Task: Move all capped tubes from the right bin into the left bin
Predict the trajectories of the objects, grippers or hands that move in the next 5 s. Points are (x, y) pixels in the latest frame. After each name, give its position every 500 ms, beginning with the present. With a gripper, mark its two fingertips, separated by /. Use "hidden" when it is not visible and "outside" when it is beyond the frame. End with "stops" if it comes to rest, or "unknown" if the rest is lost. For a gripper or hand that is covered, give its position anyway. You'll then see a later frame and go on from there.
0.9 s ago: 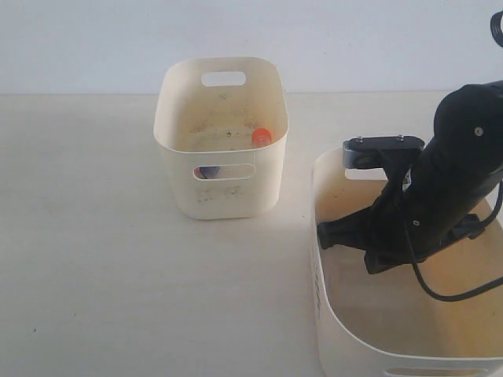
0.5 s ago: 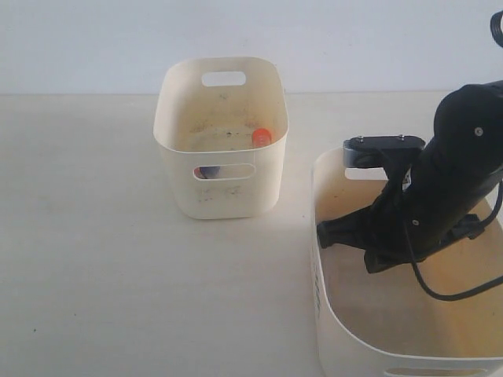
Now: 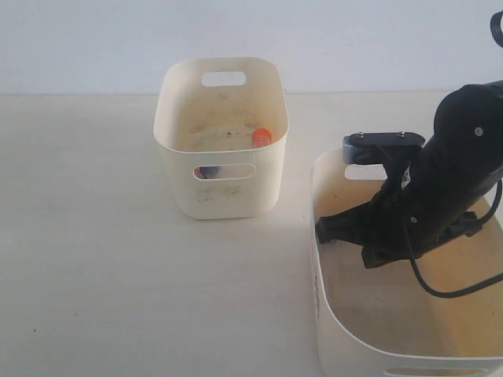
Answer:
clear tube with blue cap: (333, 269) (333, 269) (333, 269) (333, 269) (333, 269) (333, 269) (333, 269) (333, 269) (334, 270) (343, 264) (358, 244)
robot's right gripper: (368, 258)/(369, 258) (366, 258)/(372, 258) (323, 249)/(404, 249) (320, 259)/(399, 260) (319, 262)/(397, 263) (319, 261)/(397, 262) (318, 261)/(396, 261) (317, 259)/(395, 260) (316, 256)/(393, 257) (336, 270)/(378, 270) (344, 264)/(370, 264)

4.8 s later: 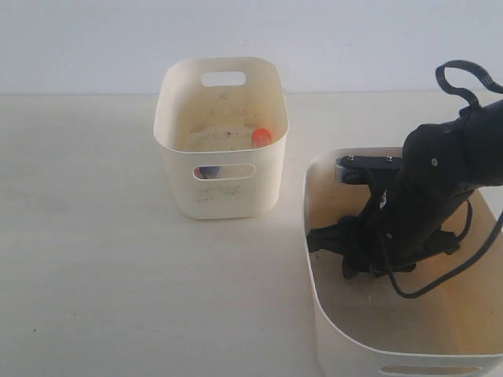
clear tube with blue cap: (356, 253) (361, 227) (356, 169) (324, 32) (250, 28) (226, 92) (219, 173) stops
robot's right gripper: (344, 270)/(370, 270) (348, 262)/(374, 262) (344, 186)/(372, 187) (302, 24)/(331, 34) (228, 38)/(254, 46) (196, 55)/(249, 64) (263, 71)/(263, 71) (367, 181)/(368, 181) (369, 162)/(370, 161) outside outside

